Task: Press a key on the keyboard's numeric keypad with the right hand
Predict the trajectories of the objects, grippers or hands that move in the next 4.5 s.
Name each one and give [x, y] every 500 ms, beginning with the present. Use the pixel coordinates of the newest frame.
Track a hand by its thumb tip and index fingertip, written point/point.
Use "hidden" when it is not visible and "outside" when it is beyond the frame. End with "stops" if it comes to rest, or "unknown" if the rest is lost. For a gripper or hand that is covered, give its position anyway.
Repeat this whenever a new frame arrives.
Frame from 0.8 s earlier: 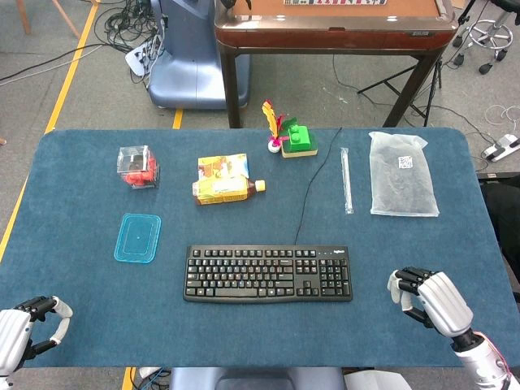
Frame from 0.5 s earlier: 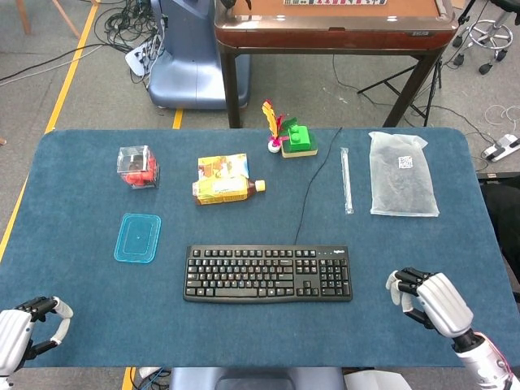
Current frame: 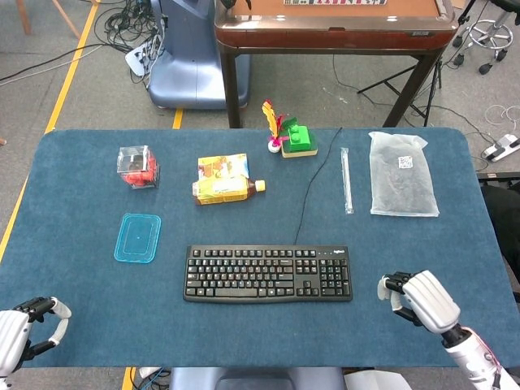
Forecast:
left robot hand: [66, 319]/[68, 315] [60, 319]/[63, 314] [55, 318]/[58, 314] [51, 317]/[53, 313] [49, 316]/[51, 312] [47, 315]/[50, 312] [47, 315]/[50, 312] [50, 316]/[52, 313] [53, 317]/[55, 313] [57, 317]/[59, 313]
right robot hand: [395, 295]/[383, 297] [358, 285]/[341, 277] [341, 277]/[325, 268] [326, 271]/[311, 261] [322, 270]/[308, 262] [319, 269]/[306, 262] [318, 266]/[302, 257] [354, 273]/[337, 263] [393, 285]/[373, 273] [408, 292]/[388, 282]

